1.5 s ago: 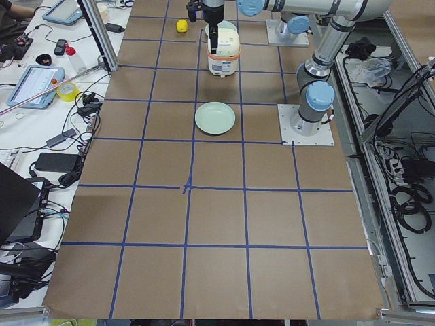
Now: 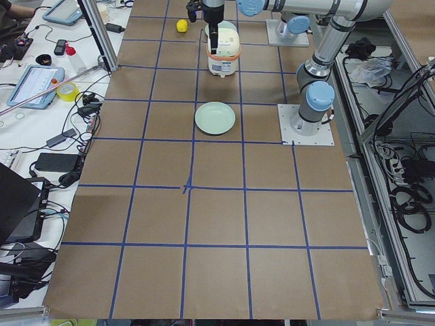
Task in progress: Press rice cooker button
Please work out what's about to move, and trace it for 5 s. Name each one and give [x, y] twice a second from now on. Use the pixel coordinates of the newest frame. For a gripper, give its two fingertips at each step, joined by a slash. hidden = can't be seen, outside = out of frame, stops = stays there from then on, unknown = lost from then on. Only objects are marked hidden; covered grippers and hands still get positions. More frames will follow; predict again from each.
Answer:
right gripper: [211, 18]/[211, 17] [211, 18]/[211, 17] [215, 19]/[215, 18] [219, 21]/[219, 20] [223, 25]/[223, 24] [224, 29]/[224, 27] [223, 30]/[223, 29] [221, 28]/[221, 27] [217, 24]/[217, 23] [213, 20]/[213, 19] [211, 18]/[211, 17]

